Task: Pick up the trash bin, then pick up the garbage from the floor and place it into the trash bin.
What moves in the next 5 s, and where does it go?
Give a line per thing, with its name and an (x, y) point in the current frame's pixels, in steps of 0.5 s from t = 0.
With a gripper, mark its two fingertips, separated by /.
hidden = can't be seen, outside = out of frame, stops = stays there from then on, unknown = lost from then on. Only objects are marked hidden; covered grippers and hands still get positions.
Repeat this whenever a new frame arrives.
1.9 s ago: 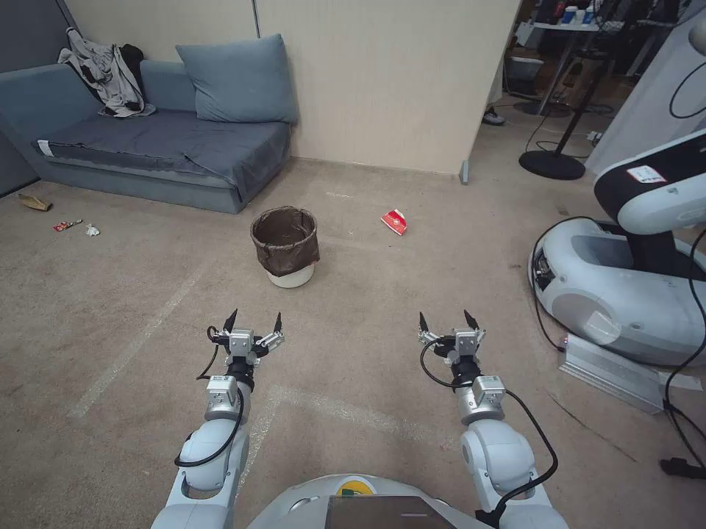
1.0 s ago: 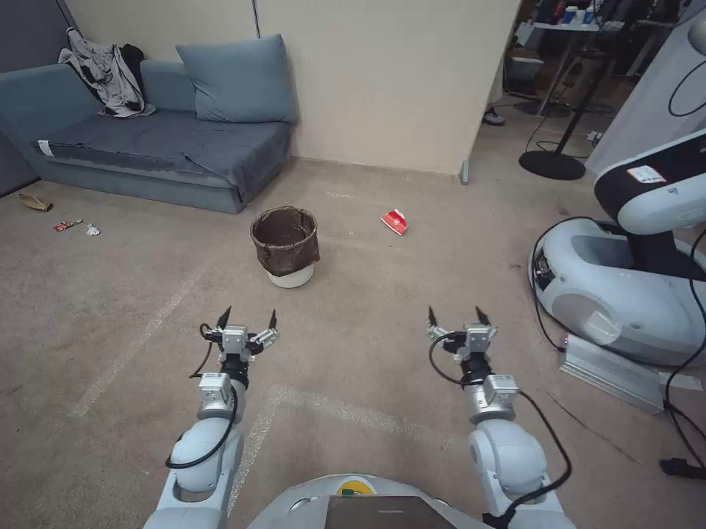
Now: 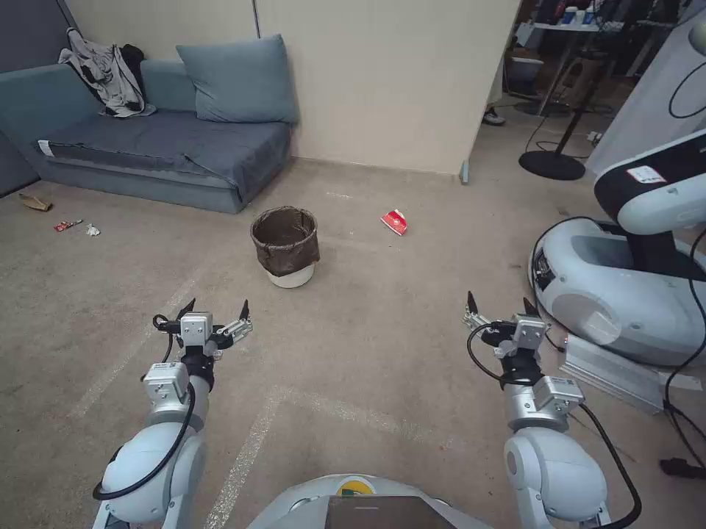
trash bin with brown liner: (286, 247) (286, 247) (286, 247) (285, 251) (279, 271) (274, 293) (269, 316) (266, 329) stops
crushed red paper cup: (395, 223) (395, 223) (395, 223) (395, 225) (398, 239) (403, 255) (406, 270) (408, 278) stops
robot's left gripper: (197, 301)/(249, 299) (201, 304)/(251, 305) (197, 301)/(248, 301) (196, 299)/(247, 299) (196, 299)/(248, 298) (196, 298)/(247, 297) (195, 297)/(247, 296) (193, 298)/(245, 296) (189, 305)/(237, 303) (190, 314)/(235, 310) (193, 319)/(235, 315)
robot's right gripper: (521, 301)/(469, 295) (504, 302)/(456, 298) (511, 297)/(461, 292) (511, 297)/(461, 293) (511, 297)/(461, 293) (511, 297)/(461, 293) (512, 297)/(462, 293) (513, 298)/(463, 292) (512, 302)/(463, 296) (510, 309)/(462, 302) (508, 311)/(461, 305)

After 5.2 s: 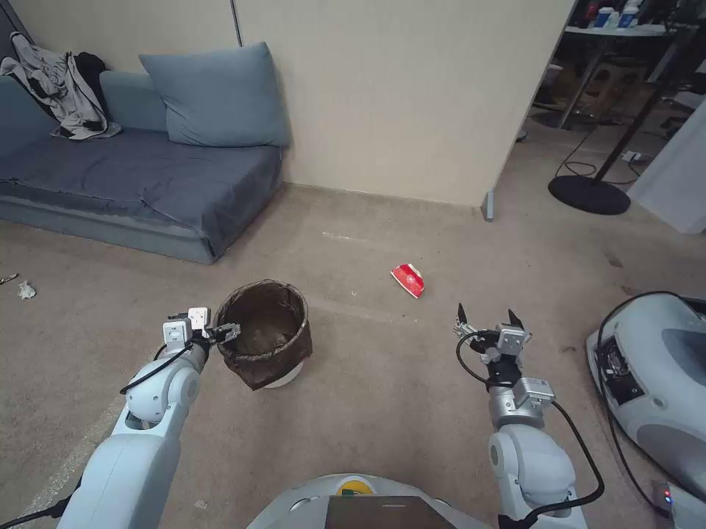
trash bin with brown liner: (265, 333) (265, 333) (265, 333) (262, 335) (262, 340) (265, 332) (268, 322) (268, 322) (267, 322) (265, 321) (263, 316)
crushed red paper cup: (408, 280) (408, 280) (408, 280) (408, 280) (408, 280) (408, 280) (406, 280) (396, 278) (385, 276) (382, 276) (382, 285)
robot's left gripper: (197, 321)/(239, 316) (201, 329)/(241, 323) (203, 332)/(239, 324) (212, 334)/(227, 330) (220, 330)/(222, 329) (222, 305)/(223, 304) (222, 301)/(223, 301) (222, 301)/(223, 300) (222, 300)/(223, 300) (219, 302)/(221, 302) (213, 294)/(214, 293)
robot's right gripper: (508, 312)/(460, 305) (507, 313)/(460, 306) (507, 312)/(460, 306) (508, 312)/(461, 305) (509, 310)/(462, 303) (518, 305)/(469, 297) stops

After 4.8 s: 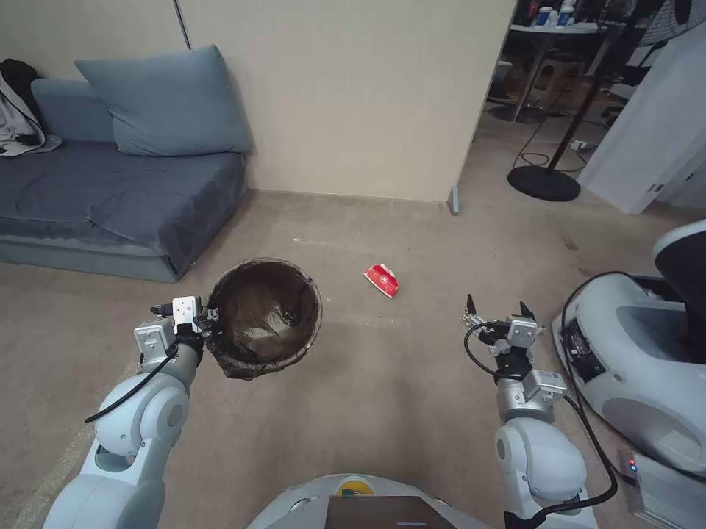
crushed red paper cup: (382, 280) (383, 292) (385, 304) (386, 314) (389, 326) (392, 343) (393, 359) stops
robot's right gripper: (520, 304)/(470, 296) (523, 303)/(473, 295) (525, 302)/(474, 294) (525, 300)/(474, 293) (525, 301)/(474, 293) (524, 301)/(473, 293) (523, 301)/(472, 293) (499, 305)/(454, 301) (451, 324)/(418, 328) (430, 348)/(401, 355) (401, 350)/(374, 360)

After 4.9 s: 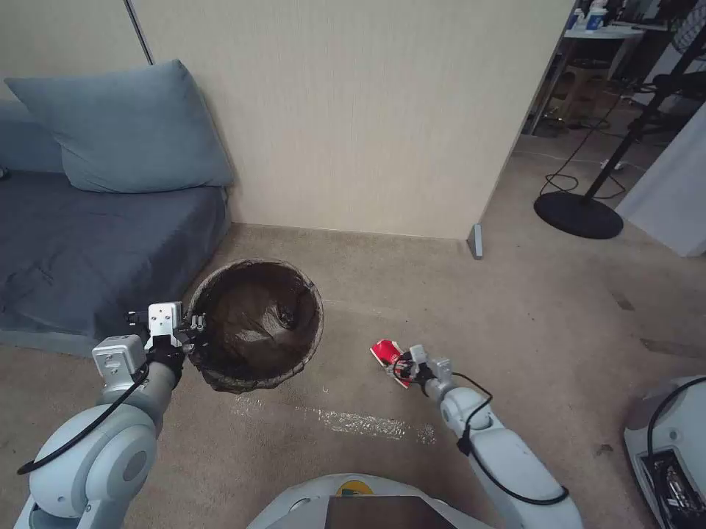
trash bin with brown liner: (255, 326) (256, 334) (258, 336) (259, 337) (263, 341) stops
crushed red paper cup: (394, 363) (394, 363) (394, 363) (390, 366) (389, 368) (385, 341) (380, 313) (375, 285) (298, 302) (264, 323) (273, 341)
robot's left gripper: (204, 301)/(205, 301) (205, 308)/(207, 308) (207, 312)/(208, 311) (209, 313)/(210, 313) (213, 316)/(214, 315) stops
robot's right gripper: (405, 351)/(378, 360) (397, 352)/(370, 362) (400, 350)/(374, 359) (394, 357)/(383, 360) (390, 361)/(390, 361) (401, 333)/(401, 333) (418, 289)/(418, 289) (374, 273)/(374, 273) (306, 289)/(306, 289) (270, 312)/(269, 312) (263, 297)/(245, 315)

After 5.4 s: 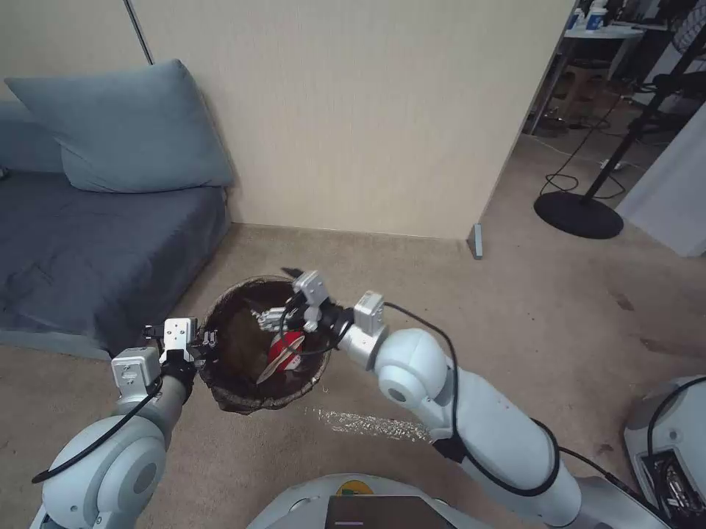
trash bin with brown liner: (265, 345) (265, 337) (258, 330) (259, 326) (260, 322) (260, 319) (258, 317) (259, 321) stops
crushed red paper cup: (281, 355) (282, 347) (274, 338) (273, 333) (273, 328) (272, 325) (271, 325) (272, 328) stops
robot's left gripper: (217, 318)/(218, 318) (216, 311)/(217, 311) (207, 303)/(208, 303) (203, 293)/(204, 293) (211, 291)/(212, 291) (209, 290)/(211, 290) (206, 291)/(207, 291) (207, 295)/(208, 295) stops
robot's right gripper: (281, 274)/(244, 304) (370, 233)/(331, 255) (458, 247)/(413, 257) (493, 292)/(439, 296) (509, 296)/(453, 296) (503, 297)/(448, 297) (496, 298)/(443, 297) (491, 296)/(439, 293) stops

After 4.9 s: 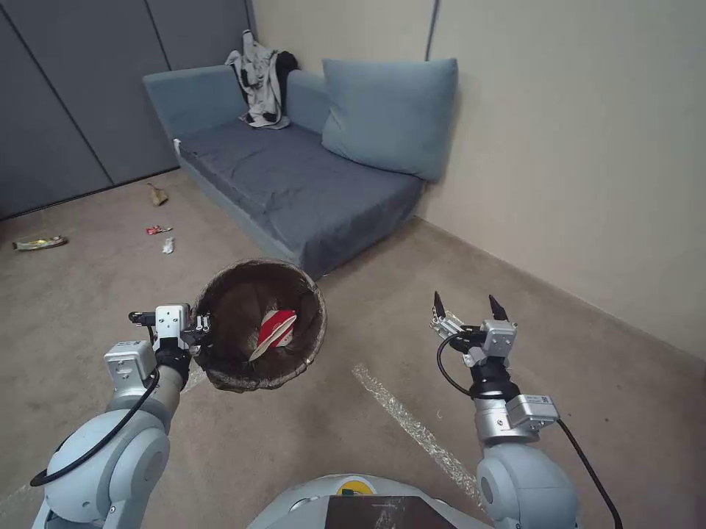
robot's right gripper: (488, 299)/(437, 295) (488, 300)/(437, 296) (488, 301)/(437, 297) (490, 302)/(439, 297) (489, 302)/(439, 297) (494, 302)/(443, 297) (502, 303)/(451, 296) stops

